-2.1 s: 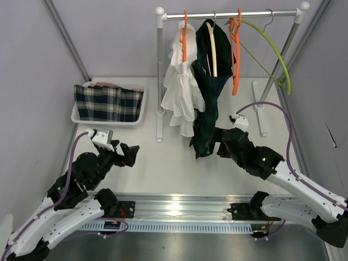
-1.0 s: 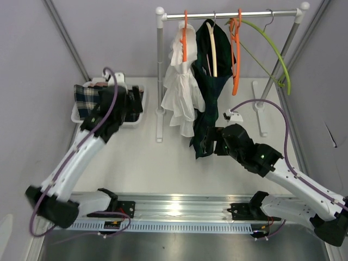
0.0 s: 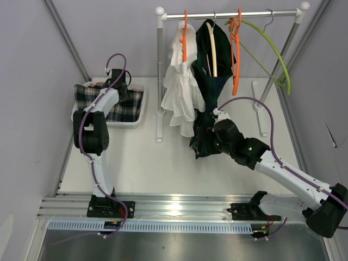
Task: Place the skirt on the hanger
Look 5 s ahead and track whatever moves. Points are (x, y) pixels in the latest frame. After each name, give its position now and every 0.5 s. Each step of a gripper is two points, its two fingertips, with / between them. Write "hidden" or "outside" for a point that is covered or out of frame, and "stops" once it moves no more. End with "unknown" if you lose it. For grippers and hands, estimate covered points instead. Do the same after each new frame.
navy plaid skirt: (108, 103) (111, 100) (116, 95) (129, 103) (142, 128) (154, 142) (161, 148) (162, 151) (164, 149) (168, 147) (179, 143)
white ruffled skirt: (183, 83) (183, 83) (183, 83) (183, 83) (184, 83) (185, 80) (178, 77) (167, 78) (162, 79) stops
dark green tartan skirt: (210, 84) (210, 84) (210, 84) (210, 84) (210, 84) (212, 83) (213, 81) (214, 80) (216, 81) (215, 80) (218, 77)
robot's left gripper: (115, 102)/(124, 100) (117, 94)/(117, 94) (120, 75)/(120, 75) (120, 66)/(120, 66) (158, 92)/(158, 92) (195, 139)/(195, 139) (186, 123)/(198, 128) (127, 111)/(144, 110) (120, 121)/(137, 120) (126, 123)/(143, 124) (137, 142)/(151, 143)
robot's right gripper: (193, 146)/(211, 145) (193, 146)/(211, 144) (190, 145)/(208, 143) (189, 145)/(207, 142) (193, 142)/(210, 139) (199, 149)/(216, 145) (186, 166)/(203, 160) (160, 187)/(176, 176) (160, 187)/(168, 181) (180, 174)/(182, 174) (207, 154)/(208, 154)

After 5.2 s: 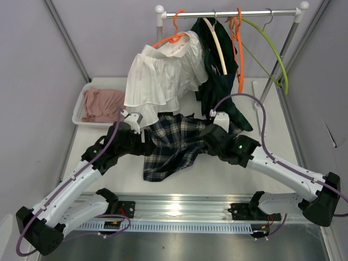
navy plaid skirt: (182, 141) (188, 140) (188, 140) (193, 137) (196, 135) (190, 147) (195, 161) (196, 166) stops
dark green tartan skirt: (219, 76) (219, 73) (219, 72) (218, 70) (216, 68) (213, 69) (213, 73) (212, 76) stops
robot's left gripper: (142, 144)/(156, 147) (157, 154)/(171, 161) (158, 161)/(171, 170) (163, 169)/(167, 172) (165, 142)/(165, 142) (146, 117)/(146, 117) (160, 133)/(160, 133) (163, 154)/(163, 154) (167, 153)/(167, 153) (168, 154)/(168, 154) (169, 155)/(169, 155)
robot's right gripper: (211, 146)/(213, 146) (216, 132)/(217, 132) (219, 127)/(221, 127) (222, 126)/(223, 126) (232, 114)/(233, 114) (240, 102)/(241, 102) (237, 126)/(238, 127) (227, 146)/(241, 149) (223, 140)/(239, 143) (237, 80)/(255, 83) (272, 39)/(291, 45)

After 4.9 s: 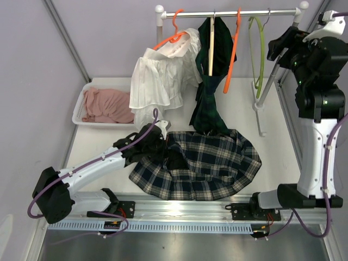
lime green hanger: (258, 53) (258, 53) (257, 53) (257, 53) (257, 53) (258, 52) (266, 49) (270, 60) (264, 95) (245, 143) (234, 151)
robot's left gripper: (169, 155)/(169, 155) (169, 155)/(169, 155) (169, 154)/(169, 154) (168, 154)/(168, 154) (168, 154)/(168, 154) (168, 154)/(168, 154) (167, 154)/(167, 154) (167, 155)/(167, 155) (166, 155)/(166, 155) (164, 150)/(164, 150) (165, 147)/(165, 147)
robot's right gripper: (271, 42)/(290, 47) (261, 40)/(277, 45) (252, 44)/(264, 47) (254, 48)/(259, 49) (254, 49)/(263, 51) (257, 50)/(259, 51) (266, 43)/(269, 44) (273, 50)/(275, 51) (268, 86)/(270, 86) (244, 134)/(246, 134) (234, 154)/(235, 154)

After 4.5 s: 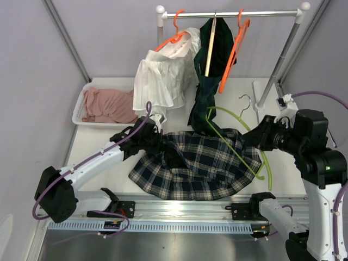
lime green hanger: (245, 144) (234, 151) (223, 159) (219, 165) (213, 169) (203, 169) (196, 168) (192, 168) (192, 166) (193, 165) (194, 164)
dark green tartan skirt: (210, 77) (207, 78) (204, 80) (202, 80) stops
robot's left gripper: (164, 150)/(164, 150) (165, 147)/(165, 147) (164, 145)/(164, 145) (164, 144)/(164, 144) (162, 145)/(162, 145) (158, 148)/(158, 148) (158, 147)/(158, 147) (157, 145)/(158, 146) (154, 143)/(161, 145) (153, 142)/(163, 148) (155, 136)/(164, 144)
robot's right gripper: (243, 136)/(245, 136) (235, 154)/(236, 154) (231, 158)/(232, 158) (224, 164)/(225, 163) (215, 168)/(217, 167) (196, 171)/(198, 170) (191, 166)/(193, 165) (188, 166)/(189, 164) (189, 163)/(191, 162) (190, 161)/(192, 160) (192, 161)/(193, 159)

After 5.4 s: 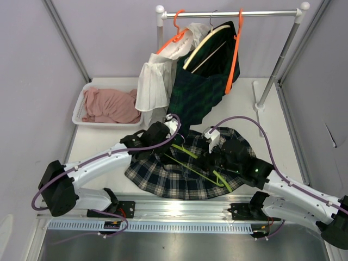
navy plaid skirt: (191, 164) (191, 164) (191, 164) (186, 164) (186, 163) (185, 162) (186, 162) (186, 162) (184, 162) stops
lime green hanger: (195, 164) (196, 163) (196, 163) (191, 163) (188, 164) (185, 164) (184, 164) (183, 164) (181, 163) (176, 159) (173, 159)
robot's left gripper: (155, 139)/(164, 146) (159, 139)/(164, 143) (161, 140)/(161, 140) (158, 142)/(158, 142) (165, 147)/(174, 151) (167, 147)/(177, 151) (167, 143)/(177, 147) (172, 144)/(179, 146) (175, 144)/(175, 144) (169, 141)/(169, 141) (166, 139)/(166, 139)
robot's right gripper: (192, 162)/(194, 161) (194, 161)/(195, 160) (194, 160)/(195, 159) (189, 161)/(190, 160) (185, 163)/(186, 161) (184, 162)/(186, 161) (183, 162)/(185, 161) (183, 163)/(184, 161) (183, 163)/(189, 159) (199, 158)/(212, 155) (205, 175)/(218, 174)

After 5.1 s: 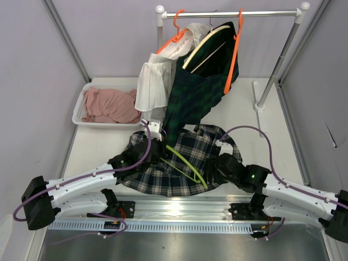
navy plaid skirt: (182, 161) (182, 161) (180, 160) (178, 159) (177, 159) (177, 159) (175, 158) (166, 157) stops
lime green hanger: (173, 159) (173, 157) (173, 152) (173, 146) (172, 144) (172, 144) (170, 146) (162, 152) stops
robot's left gripper: (166, 139)/(166, 139) (166, 139)/(166, 139) (162, 133)/(162, 133) (159, 127)/(159, 127) (158, 127)/(158, 127) (157, 127)/(157, 127) (157, 129)/(157, 129) (153, 133)/(153, 133) (153, 133)/(153, 133) (152, 133)/(152, 133) (152, 130)/(152, 130)
robot's right gripper: (204, 176)/(217, 175) (209, 168)/(210, 168) (217, 153)/(217, 153) (217, 155)/(217, 155) (218, 154)/(218, 154) (218, 153)/(218, 153) (214, 156)/(215, 156) (210, 167)/(218, 168) (194, 182)/(203, 178) stops

